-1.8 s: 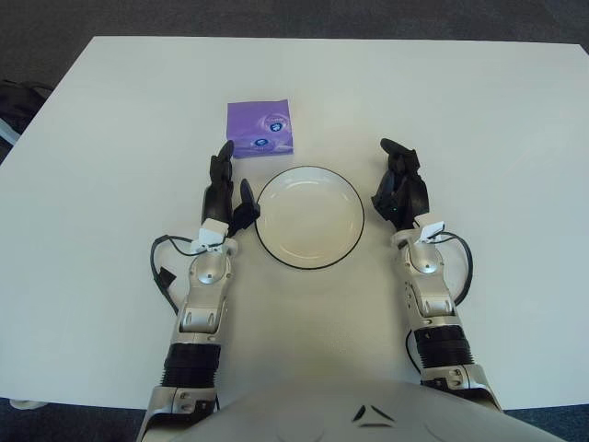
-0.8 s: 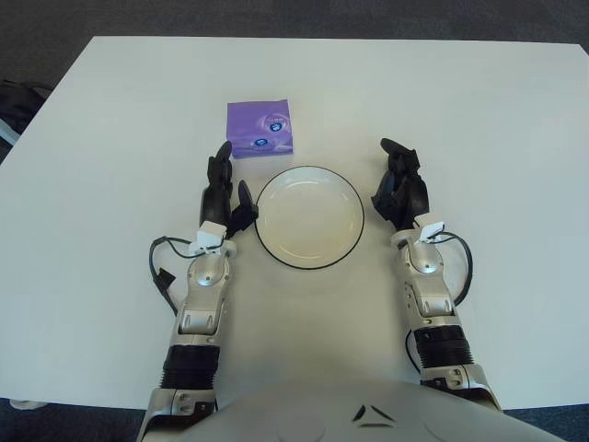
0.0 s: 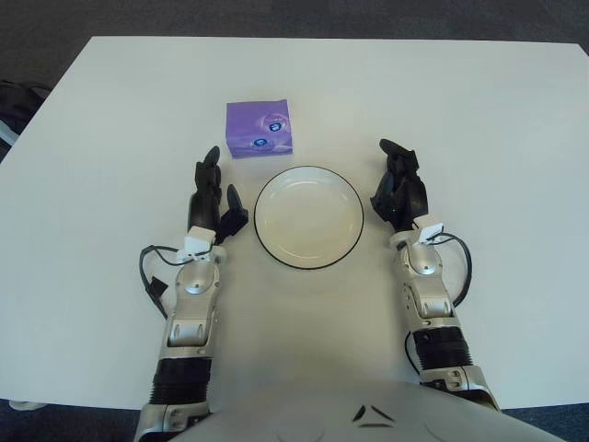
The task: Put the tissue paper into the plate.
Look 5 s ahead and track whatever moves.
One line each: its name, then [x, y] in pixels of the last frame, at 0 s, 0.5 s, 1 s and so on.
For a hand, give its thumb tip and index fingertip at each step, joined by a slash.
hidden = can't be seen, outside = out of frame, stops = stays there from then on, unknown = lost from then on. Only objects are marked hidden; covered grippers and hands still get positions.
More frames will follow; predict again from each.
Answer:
left robot hand: [231, 186]/[217, 147] [168, 155]/[150, 103] [150, 110]/[105, 27] [164, 84]/[118, 12] [180, 66]/[139, 4] [208, 83]/[187, 23] [231, 99]/[226, 41] [236, 110]/[231, 59] [243, 115]/[239, 68] [255, 109]/[255, 59] [266, 106]/[272, 53]
right robot hand: [387, 172]/[381, 141] [387, 172]/[379, 141] [385, 171]/[378, 140] [383, 170]/[376, 139] [382, 169]/[375, 139] [381, 168]/[375, 137] [381, 166]/[374, 135] [380, 165]/[374, 134] [380, 163]/[373, 132] [378, 161]/[372, 131] [377, 159]/[370, 129]

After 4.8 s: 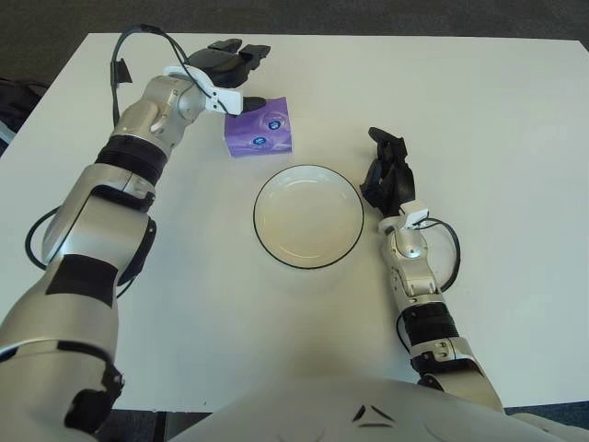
left robot hand: [264, 102]/[269, 49] [268, 112]/[278, 58] [273, 121]/[287, 68] [271, 128]/[287, 76] [267, 134]/[281, 84] [262, 139]/[275, 92] [265, 141]/[277, 95] [264, 144]/[278, 99] [265, 146]/[279, 101] [267, 148]/[281, 102] [269, 149]/[282, 101]
right robot hand: [376, 159]/[370, 130] [377, 158]/[371, 128] [378, 156]/[372, 127] [380, 156]/[374, 127] [382, 156]/[377, 127] [384, 156]/[379, 128] [385, 156]/[381, 128] [386, 156]/[382, 128] [388, 157]/[383, 129] stops

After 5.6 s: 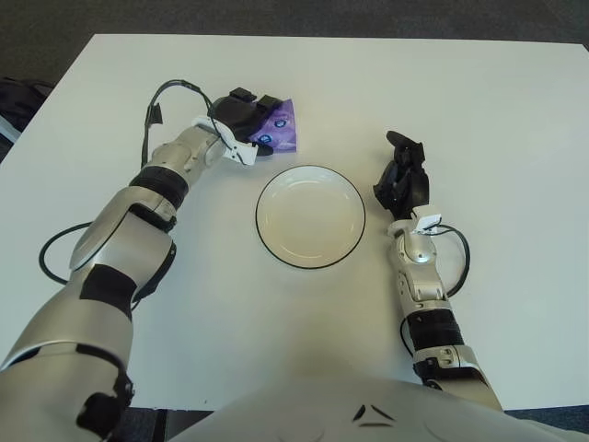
purple tissue pack: [264, 127] [263, 128] [262, 129] [260, 131] [259, 125] [260, 113] [284, 126] [292, 134] [303, 161] [312, 186] [313, 200]
left robot hand: [272, 151]/[281, 104] [273, 150]/[278, 107] [271, 150]/[279, 108] [267, 152]/[278, 110] [265, 147]/[279, 103] [265, 137]/[282, 90] [281, 152]/[309, 104] [285, 161]/[319, 113] [291, 186]/[331, 142] [294, 209]/[339, 169] [293, 221]/[340, 185]

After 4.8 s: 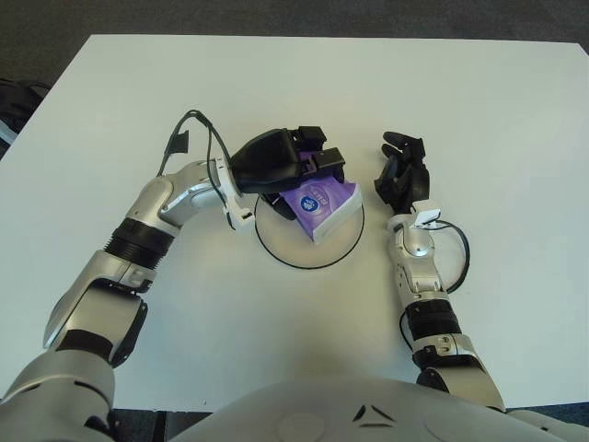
purple tissue pack: [314, 197] [311, 204] [311, 204] [310, 207] [308, 212] stops
left robot hand: [294, 218]/[341, 181] [292, 225]/[339, 190] [293, 225]/[338, 188] [291, 229]/[338, 184] [282, 234]/[345, 180] [276, 233]/[346, 174] [276, 222]/[339, 157] [280, 187]/[320, 111] [247, 129]/[263, 79] [230, 130]/[240, 83] [228, 141]/[234, 98]

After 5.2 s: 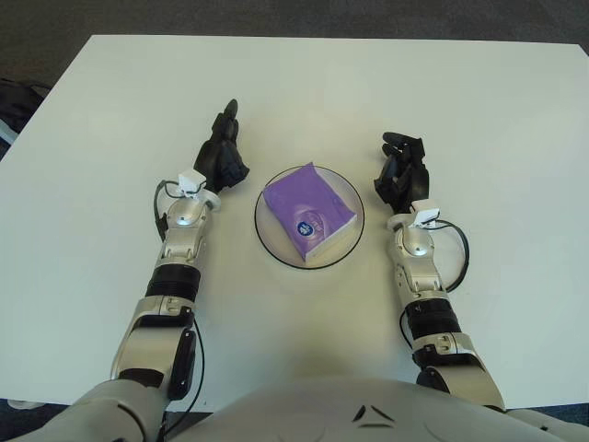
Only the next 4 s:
left robot hand: [228, 143]/[233, 104] [229, 149]/[234, 113] [229, 152]/[232, 113] [230, 153]/[231, 114] [230, 155]/[229, 114] stops

